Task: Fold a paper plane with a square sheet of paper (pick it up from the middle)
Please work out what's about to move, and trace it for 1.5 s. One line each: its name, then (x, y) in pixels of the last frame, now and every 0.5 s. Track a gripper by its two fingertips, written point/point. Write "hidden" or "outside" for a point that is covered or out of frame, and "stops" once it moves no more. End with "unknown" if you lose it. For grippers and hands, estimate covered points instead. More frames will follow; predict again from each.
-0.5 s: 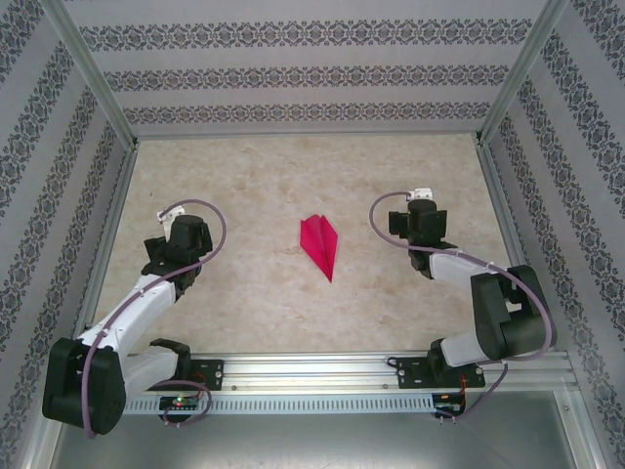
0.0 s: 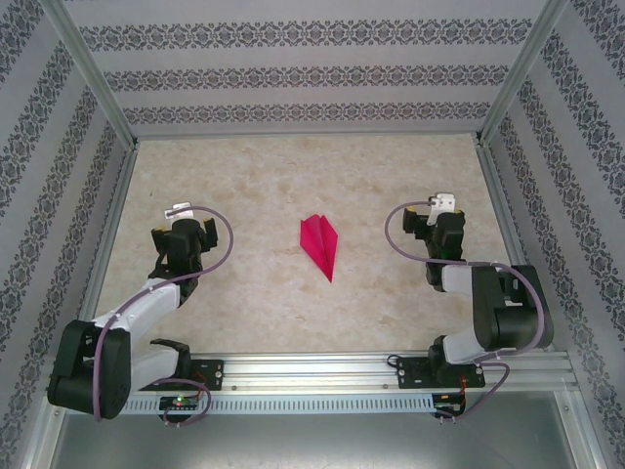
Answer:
robot's left gripper: (166, 229)/(202, 222) (177, 224)/(213, 222) (182, 220)/(216, 219) (186, 218)/(220, 218)

